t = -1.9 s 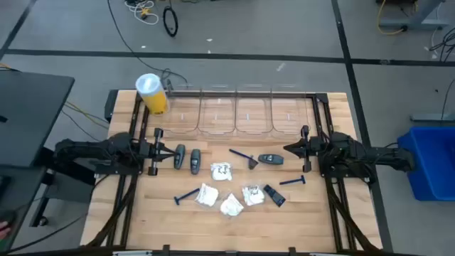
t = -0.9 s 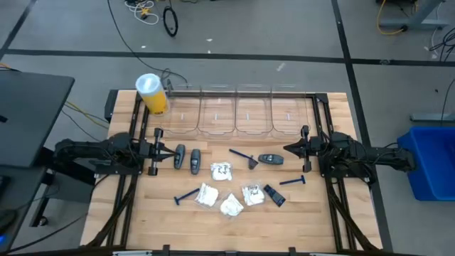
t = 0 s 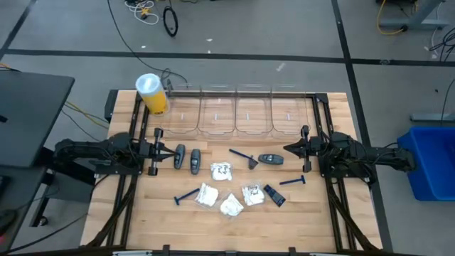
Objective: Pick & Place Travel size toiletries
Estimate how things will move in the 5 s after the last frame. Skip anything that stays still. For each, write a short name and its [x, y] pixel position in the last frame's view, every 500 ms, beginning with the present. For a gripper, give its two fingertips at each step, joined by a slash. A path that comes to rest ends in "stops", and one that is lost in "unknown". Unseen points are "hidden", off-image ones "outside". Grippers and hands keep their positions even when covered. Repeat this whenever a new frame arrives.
robot's right gripper: [283, 148]/[283, 148] [283, 148]/[283, 148] [283, 148]/[283, 148] [283, 148]/[283, 148] [283, 145]/[283, 144] [284, 144]/[284, 144] [285, 148]/[284, 147] [289, 142]/[289, 142] [291, 135]/[291, 135] [285, 130]/[285, 129] [276, 146]/[275, 146]

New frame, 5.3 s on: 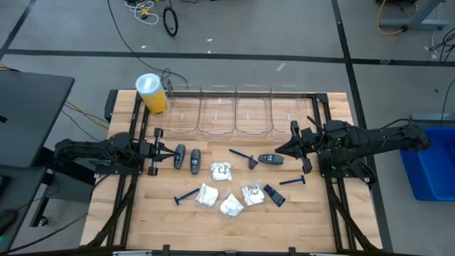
robot's right gripper: [275, 151]/[275, 151] [277, 146]/[277, 146] [278, 143]/[278, 142] [274, 147]/[274, 147] [274, 153]/[274, 152] [283, 159]/[282, 159] [287, 169]/[287, 168] [290, 176]/[290, 175] [294, 176]/[294, 175] [293, 180]/[293, 176] [294, 186]/[293, 177]

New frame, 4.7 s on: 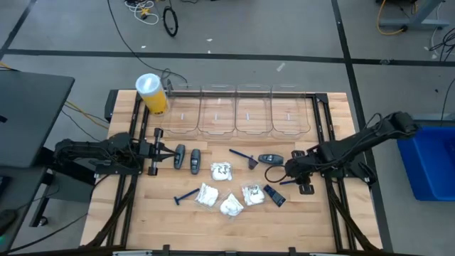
blue disposable razor: [293, 181] [293, 181] [293, 181] [293, 181] [293, 181] [293, 181] [291, 180] [290, 180] [288, 180] [286, 169] [285, 149]
robot's right gripper: [294, 183]/[293, 177] [293, 185]/[291, 176] [293, 186]/[291, 178] [293, 185]/[292, 180] [293, 184]/[292, 181] [293, 183]/[292, 181] [293, 184]/[292, 182] [290, 185]/[289, 182] [286, 183]/[286, 181] [283, 169]/[283, 167] [281, 151]/[281, 149]

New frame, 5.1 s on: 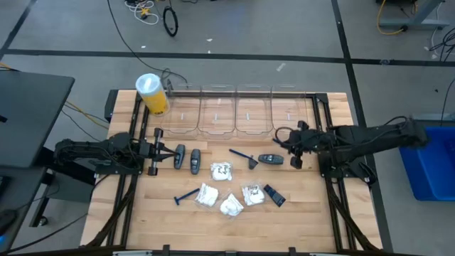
blue disposable razor: [285, 145] [286, 129] [294, 109] [301, 97] [298, 102] [295, 106] [291, 110] [290, 116] [289, 120] stops
robot's right gripper: [281, 145]/[282, 143] [283, 129]/[284, 128] [292, 108]/[293, 107] [299, 99]/[301, 97] [296, 100]/[298, 99] [292, 107]/[293, 106] [291, 112]/[292, 111] [290, 112]/[293, 110] [290, 113]/[293, 110] [291, 109]/[293, 107] [287, 111]/[288, 111]

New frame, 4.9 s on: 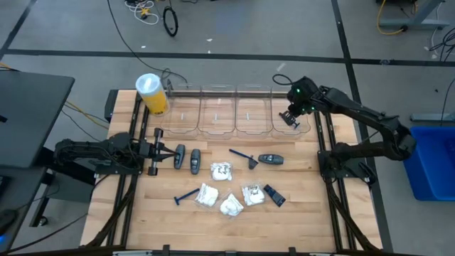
robot's right gripper: [289, 110]/[290, 109] [282, 119]/[283, 118] [278, 133]/[278, 133] [278, 149]/[278, 148] [277, 160]/[277, 159] [276, 172]/[276, 171] [277, 180]/[277, 179] [277, 188]/[278, 187] [273, 190]/[274, 188] [269, 191]/[272, 184] [265, 193]/[271, 183]

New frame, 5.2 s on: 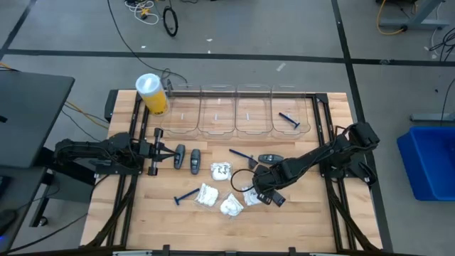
dark navy toiletry tube: [274, 196] [274, 196] [274, 196] [275, 196] [275, 196] [275, 196] [271, 192] [266, 184] [262, 169] [262, 148] [263, 132]
robot's right gripper: [264, 191]/[270, 181] [263, 190]/[268, 181] [263, 190]/[269, 181] [264, 189]/[268, 183] [265, 189]/[268, 184] [264, 189]/[268, 183] [262, 187]/[265, 181] [257, 176]/[260, 171] [255, 159]/[259, 154] [254, 140]/[258, 136] [256, 124]/[260, 120]

